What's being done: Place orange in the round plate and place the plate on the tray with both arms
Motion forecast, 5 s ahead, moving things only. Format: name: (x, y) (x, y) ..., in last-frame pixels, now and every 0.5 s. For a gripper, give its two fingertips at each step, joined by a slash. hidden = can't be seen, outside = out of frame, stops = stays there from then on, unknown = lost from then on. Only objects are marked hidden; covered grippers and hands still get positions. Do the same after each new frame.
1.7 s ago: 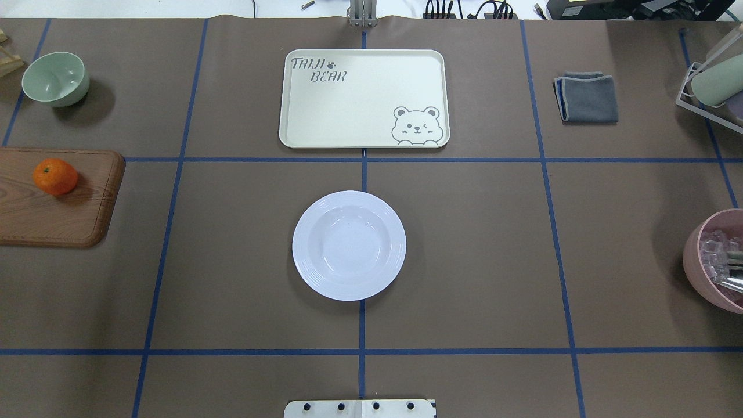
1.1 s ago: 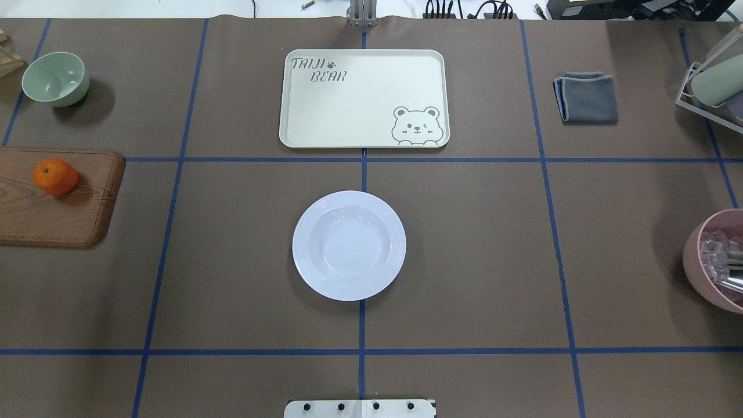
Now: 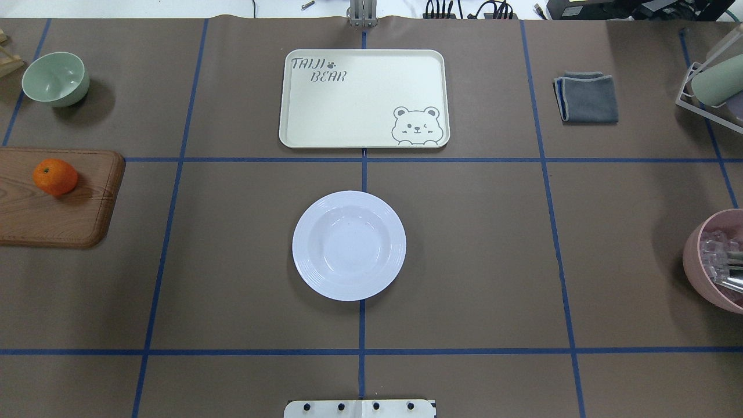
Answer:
orange: (56, 176) (56, 176) (56, 176) (56, 176) (56, 176) (56, 176) (67, 170) (128, 139) (232, 158) (317, 200) (343, 234)
robot's left gripper: outside outside (3, 162)/(47, 159) (23, 170)/(65, 168) (32, 169)/(73, 168) (35, 174)/(74, 172) (49, 170)/(80, 169) (120, 132)/(154, 127) (269, 174)/(303, 162) (317, 216)/(349, 206) (326, 237)/(358, 227)

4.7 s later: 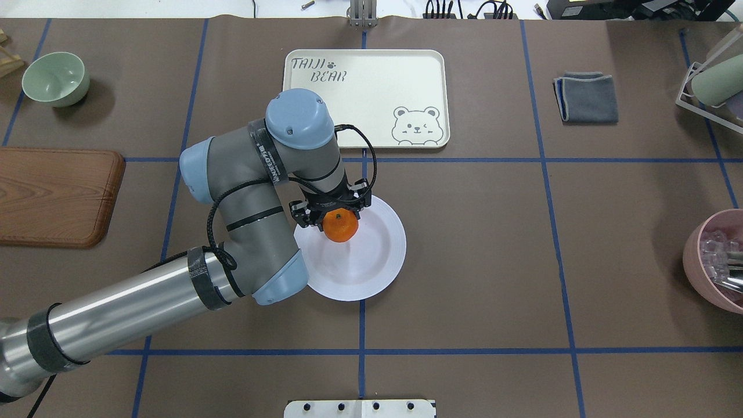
orange: (340, 224) (344, 239) (348, 247) stops
robot's left gripper: (322, 224)/(353, 214) (327, 242)/(359, 233) (318, 233)/(360, 220) (248, 174)/(292, 164) (171, 131)/(217, 122) (125, 114)/(173, 111) (105, 124)/(152, 126) (96, 124)/(144, 126) stops
robot's right gripper: outside outside outside (637, 116)/(682, 124) (496, 139)/(536, 154) (430, 175)/(462, 192) (398, 197)/(427, 214) (393, 210)/(417, 229) (385, 227)/(411, 244) (379, 233)/(404, 250) (368, 235)/(393, 253)

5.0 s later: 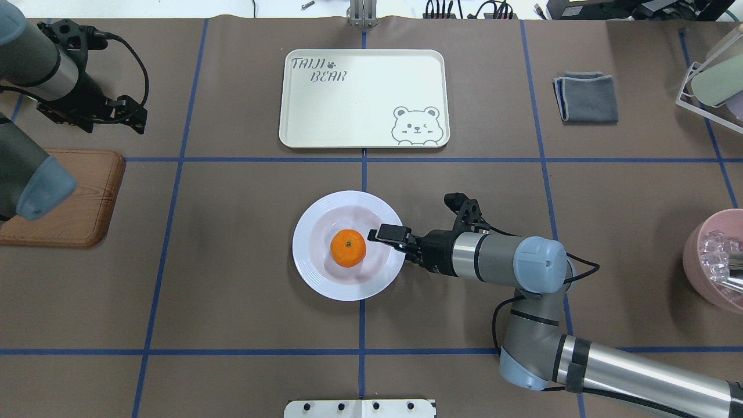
orange: (348, 247) (348, 247) (327, 232) (306, 207) (309, 142) (325, 84) (340, 83) (354, 81) stops
round white plate: (349, 245) (349, 245) (333, 234) (317, 214) (320, 148) (336, 90) (351, 89) (366, 87) stops
robot's left gripper: (92, 127)/(140, 129) (91, 128)/(138, 130) (89, 128)/(137, 130) (89, 129)/(137, 131) (88, 129)/(136, 131) (88, 129)/(136, 131) (87, 129)/(135, 130) (86, 127)/(134, 129) (80, 123)/(128, 124) outside/(49, 118) outside
robot's right gripper: (368, 235)/(394, 252) (366, 236)/(390, 253) (367, 238)/(373, 241) (352, 223)/(354, 225) (353, 151)/(356, 154) (366, 95)/(368, 99) (383, 98)/(385, 101) (395, 90)/(406, 102) (459, 87)/(495, 105) (623, 91)/(667, 99) outside

